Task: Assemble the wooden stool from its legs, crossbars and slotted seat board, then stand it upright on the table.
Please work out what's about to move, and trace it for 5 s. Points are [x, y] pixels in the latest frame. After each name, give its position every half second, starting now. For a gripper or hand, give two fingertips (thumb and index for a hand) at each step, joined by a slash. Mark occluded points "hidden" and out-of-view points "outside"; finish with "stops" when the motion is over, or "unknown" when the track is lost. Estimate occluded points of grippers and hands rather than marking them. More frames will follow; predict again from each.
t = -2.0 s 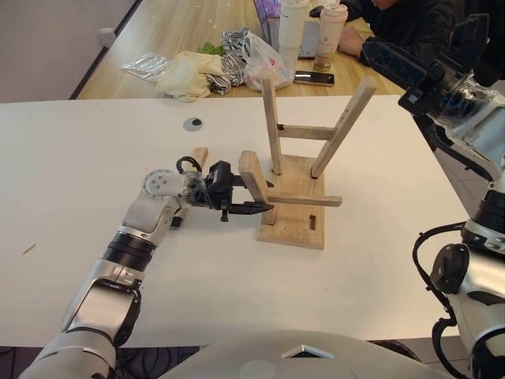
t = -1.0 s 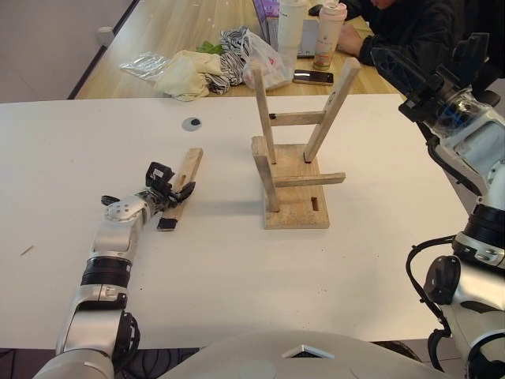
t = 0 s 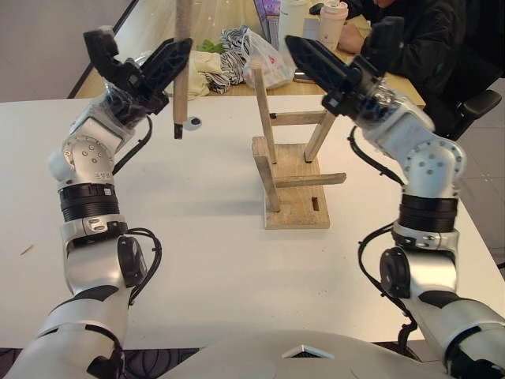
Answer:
wooden stool assembly: [296, 157] [296, 157] [296, 157] [296, 157] [295, 157] [291, 155] [293, 155] [288, 157] [282, 156] [273, 148] [267, 148]
wooden leg with black tip: [182, 54] [222, 65] [285, 82] [347, 99] [352, 153] [362, 170] [368, 164] [356, 170] [340, 168] [313, 156] [304, 153]
left gripper: [192, 39]/[185, 39] [231, 71]/[223, 65] [208, 74]/[199, 70] [185, 78]/[174, 75] [184, 87]/[172, 87] [183, 87]/[172, 88] [187, 93]/[177, 94] [187, 93]/[176, 94] [220, 98]/[207, 85] [305, 109]/[287, 59] [294, 143]/[291, 106]
right gripper: [286, 37]/[293, 36] [215, 42]/[223, 40] [277, 69]/[289, 67] [339, 96]/[355, 94] [342, 158]/[349, 147] [353, 177]/[359, 166] [356, 174]/[358, 158] [343, 185]/[343, 164] [328, 183]/[330, 163] [302, 170]/[313, 153] [294, 166]/[305, 149]
human hand on the right: [341, 27]/[335, 36] [341, 27]/[335, 36] [340, 27]/[334, 36] [339, 27]/[333, 36] [339, 27]/[332, 37] [339, 27]/[333, 37] [340, 28]/[333, 38] [338, 28]/[332, 37] [337, 29]/[331, 39] [336, 31]/[330, 40] [331, 35]/[325, 44]

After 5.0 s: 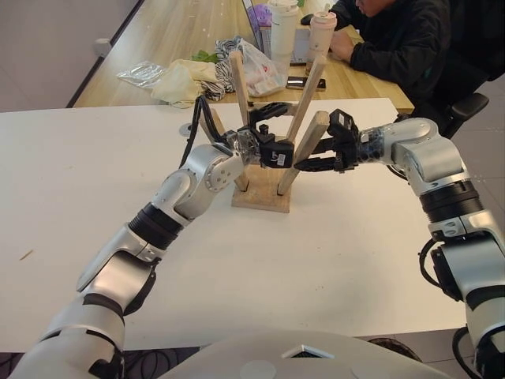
wooden stool assembly: [267, 148] [257, 137] [253, 133] [288, 139] [296, 139] [306, 144] [307, 146] [306, 150] [292, 165] [258, 171] [253, 172]
wooden leg with black tip: [304, 153] [291, 143] [290, 144] [319, 154] [334, 152] [356, 156] [361, 158] [361, 158] [350, 146] [302, 132] [292, 131]
left gripper: [294, 143]/[291, 106] [286, 96]/[259, 47] [189, 72]/[155, 66] [256, 186]/[254, 164] [223, 114]/[204, 110] [243, 136]/[232, 124] [260, 161]/[251, 144] [266, 174]/[257, 159] [246, 177]/[242, 168] [211, 179]/[206, 171] [190, 200]/[180, 186]
right gripper: [294, 166]/[305, 149] [282, 158]/[294, 140] [279, 187]/[283, 167] [323, 164]/[331, 145] [337, 158]/[350, 142] [353, 166]/[368, 149] [342, 176]/[355, 164] [327, 187]/[339, 178] [325, 188]/[336, 181] [315, 179]/[322, 175] [322, 208]/[332, 187]
human hand on the right: [331, 35]/[325, 44] [333, 28]/[327, 38] [340, 20]/[334, 29] [345, 26]/[338, 35] [342, 26]/[336, 35] stops

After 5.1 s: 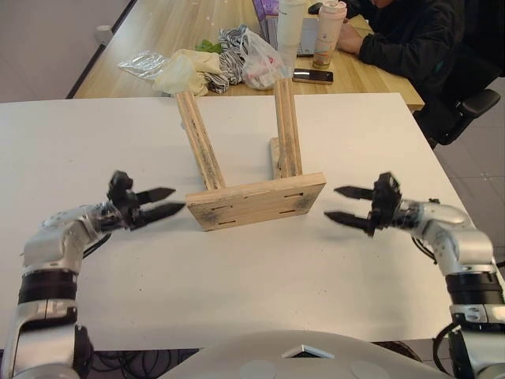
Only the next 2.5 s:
wooden stool assembly: [252, 172] [252, 173] [261, 123] [269, 73] [269, 76] [269, 78]
wooden leg with black tip: [290, 130] [290, 132] [299, 122] [307, 113] stops
left gripper: [185, 205]/[175, 189] [207, 226]/[197, 204] [211, 133]/[204, 127] [215, 41]/[210, 50] [192, 69]/[177, 77] [168, 97]/[144, 105]
right gripper: [324, 213]/[334, 189] [301, 203]/[313, 182] [316, 124]/[325, 118] [331, 45]/[336, 54] [354, 65]/[368, 73] [377, 84]/[401, 93]

